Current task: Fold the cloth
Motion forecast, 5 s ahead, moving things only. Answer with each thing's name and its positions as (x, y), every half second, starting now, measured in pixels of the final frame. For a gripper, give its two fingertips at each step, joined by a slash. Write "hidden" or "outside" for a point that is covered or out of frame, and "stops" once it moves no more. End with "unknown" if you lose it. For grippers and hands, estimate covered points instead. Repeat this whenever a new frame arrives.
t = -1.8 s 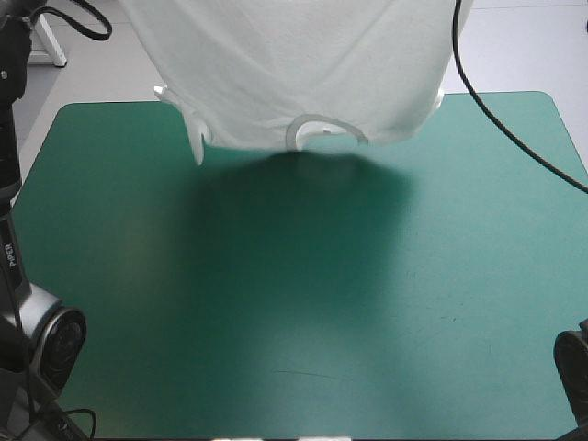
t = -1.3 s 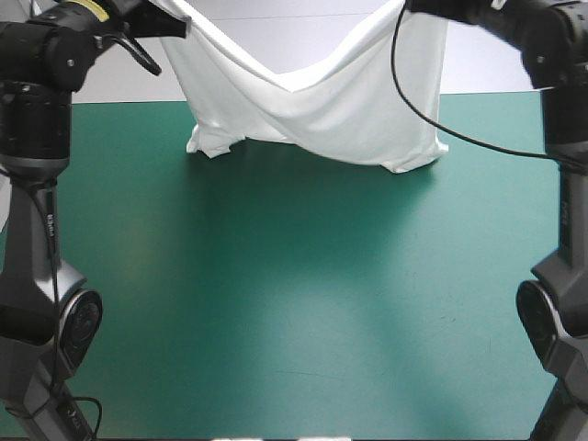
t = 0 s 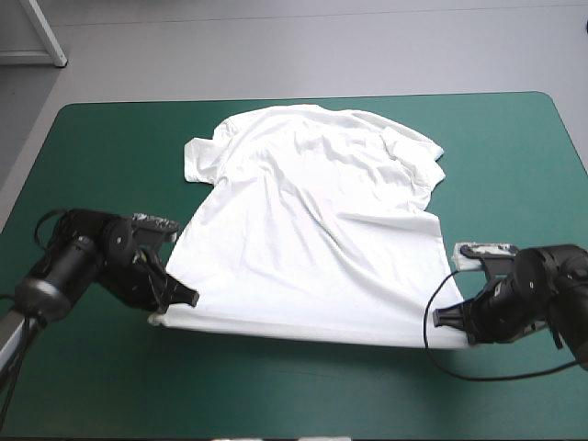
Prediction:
white t-shirt: (312, 234) (312, 264) (312, 268) (312, 268) (312, 268) (312, 268) (312, 268) (312, 264) (304, 214) (296, 164) (299, 139)
left gripper: (154, 315)/(159, 317) (148, 375)/(153, 377) (139, 351)/(164, 359) (159, 255)/(187, 265) (178, 212)/(207, 222) (190, 208)/(215, 216) (199, 211)/(212, 216) (203, 207)/(207, 209) (168, 139)/(173, 142) (133, 72)/(138, 75) (143, 46)/(148, 48)
right gripper: (469, 343)/(473, 342) (463, 395)/(467, 394) (455, 363)/(483, 358) (453, 354)/(486, 348) (453, 344)/(486, 338) (447, 312)/(474, 307) (435, 261)/(451, 258) (425, 208)/(431, 207) (442, 145)/(448, 143) (460, 81)/(465, 79) (447, 37)/(453, 35)

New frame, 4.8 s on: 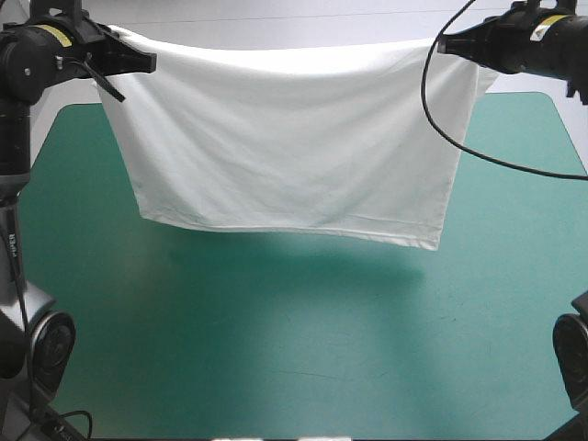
white t-shirt: (292, 138) (302, 135) (309, 140) (311, 189) (302, 226) (303, 250) (303, 268) stops
left gripper: (115, 37)/(120, 40) (156, 67)/(162, 69) (181, 118)/(187, 119) (191, 212)/(195, 214) (162, 273)/(169, 276) (147, 291)/(167, 297) (136, 302)/(164, 310) (139, 292)/(164, 299) (142, 283)/(164, 288) (145, 271)/(161, 274) (147, 255)/(154, 257)
right gripper: (469, 48)/(474, 46) (444, 59)/(450, 57) (437, 115)/(442, 114) (432, 220)/(437, 219) (447, 271)/(456, 270) (438, 281)/(460, 277) (434, 289)/(466, 284) (442, 292)/(474, 287) (450, 296)/(482, 290) stops

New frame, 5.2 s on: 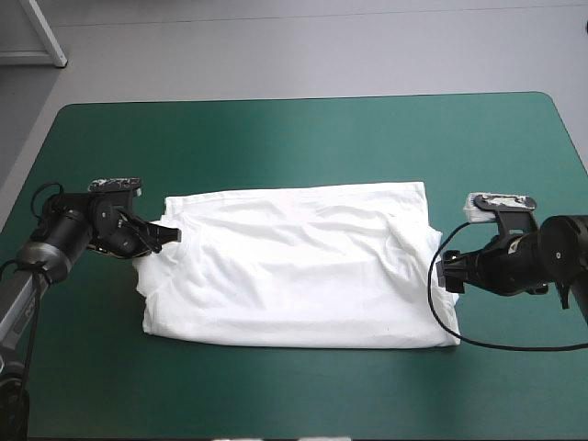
white t-shirt: (301, 266) (306, 266) (306, 266) (306, 266) (306, 266) (306, 266) (306, 266) (305, 263) (303, 251) (300, 239) (301, 224)
left gripper: (148, 250)/(153, 252) (185, 252)/(189, 254) (196, 252)/(216, 260) (166, 257)/(193, 269) (156, 282)/(184, 294) (162, 314)/(192, 326) (171, 326)/(189, 333) (179, 320)/(183, 322) (177, 296)/(182, 298) (176, 270)/(181, 272) (178, 232)/(189, 235)
right gripper: (453, 293)/(485, 288) (452, 287)/(484, 282) (452, 288)/(484, 284) (453, 302)/(485, 297) (453, 308)/(485, 304) (453, 309)/(485, 305) (439, 324)/(469, 321) (426, 330)/(450, 328) (427, 303)/(441, 301) (425, 273)/(432, 272) (405, 232)/(421, 230)

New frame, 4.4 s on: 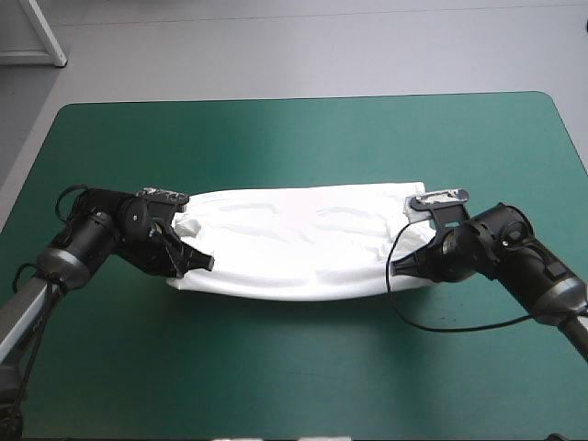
white t-shirt: (300, 241) (301, 226) (301, 210) (301, 208) (301, 208) (301, 208) (301, 208) (299, 201) (296, 193) (284, 189) (280, 188)
left gripper: (175, 275)/(180, 277) (178, 237)/(188, 239) (180, 200)/(195, 202) (222, 195)/(232, 197) (264, 199)/(269, 200) (275, 208)/(280, 210) (286, 217)/(290, 219) (289, 218)/(294, 220) (291, 217)/(295, 219) (300, 217)/(304, 219) (281, 203)/(285, 205)
right gripper: (428, 278)/(434, 277) (408, 237)/(423, 235) (388, 196)/(412, 193) (418, 187)/(446, 184) (446, 188)/(476, 186) (426, 200)/(458, 202) (407, 211)/(439, 217) (397, 191)/(418, 195) (389, 164)/(398, 165) (352, 136)/(360, 136) (347, 130)/(354, 130)

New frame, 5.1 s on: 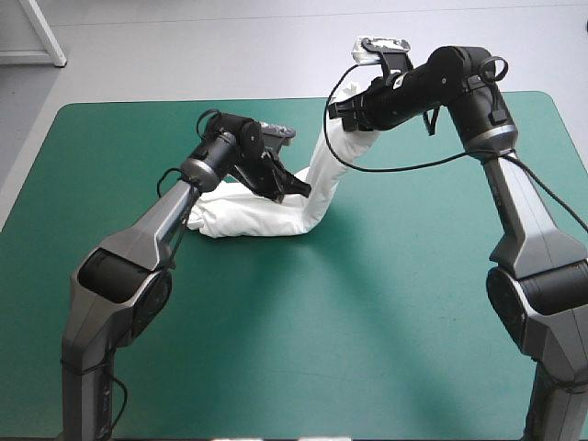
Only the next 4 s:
white t-shirt: (279, 187) (264, 195) (250, 201) (245, 202) (244, 201) (243, 200) (327, 189) (480, 188) (501, 194)
left gripper: (277, 200)/(281, 202) (199, 256)/(204, 258) (137, 304)/(141, 306) (140, 317)/(145, 319) (142, 316)/(147, 318) (141, 317)/(146, 319) (151, 306)/(156, 308) (154, 303)/(159, 305) (154, 299)/(159, 301)
right gripper: (347, 130)/(355, 130) (288, 159)/(298, 159) (242, 183)/(256, 181) (254, 183)/(281, 174) (270, 209)/(297, 202) (286, 217)/(295, 214) (369, 188)/(376, 187) (527, 208)/(534, 208) (531, 203)/(568, 218)

